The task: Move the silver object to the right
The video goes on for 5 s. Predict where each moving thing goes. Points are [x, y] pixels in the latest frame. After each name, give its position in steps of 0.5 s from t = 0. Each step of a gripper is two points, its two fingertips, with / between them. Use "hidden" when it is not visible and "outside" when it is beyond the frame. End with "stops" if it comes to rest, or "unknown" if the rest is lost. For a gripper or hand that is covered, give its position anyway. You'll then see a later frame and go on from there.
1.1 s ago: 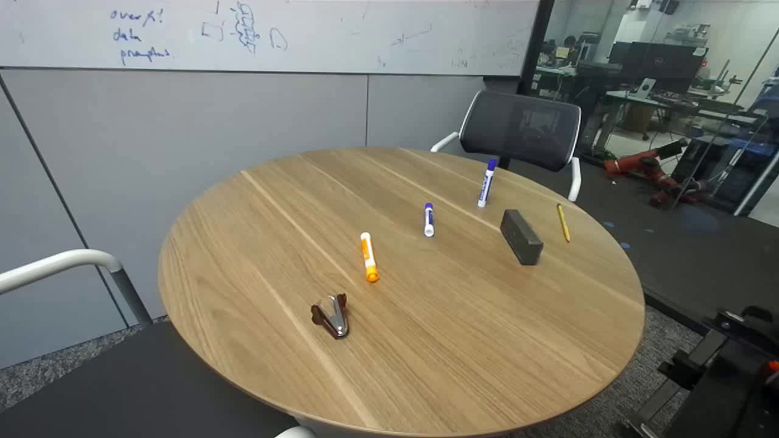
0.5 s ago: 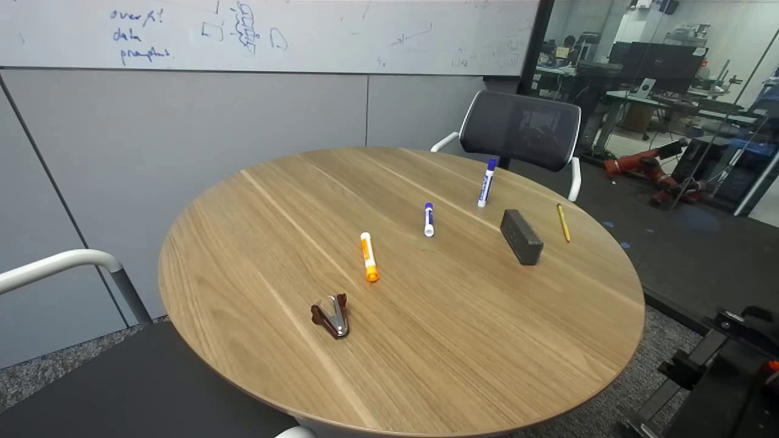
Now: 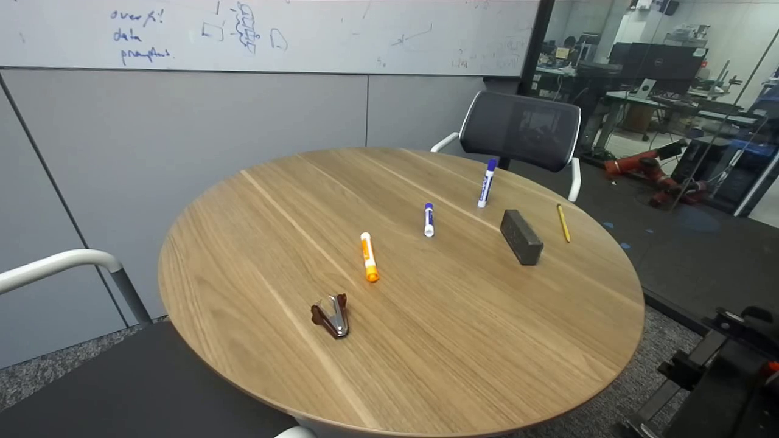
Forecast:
silver and brown staple remover: [332, 316] [332, 316] [332, 316] [332, 316] [332, 316] [332, 316] [332, 316] [342, 321] [384, 299] [483, 282] [553, 293]
gripper: outside [741, 140]/[691, 170] [519, 175]/[447, 191] [389, 247]/[317, 269] [350, 293]/[288, 316] [347, 297]/[287, 318] [351, 304]/[294, 325] [350, 310]/[327, 319] [380, 295]/[358, 303] [484, 274]/[467, 279] [561, 291]/[543, 295]

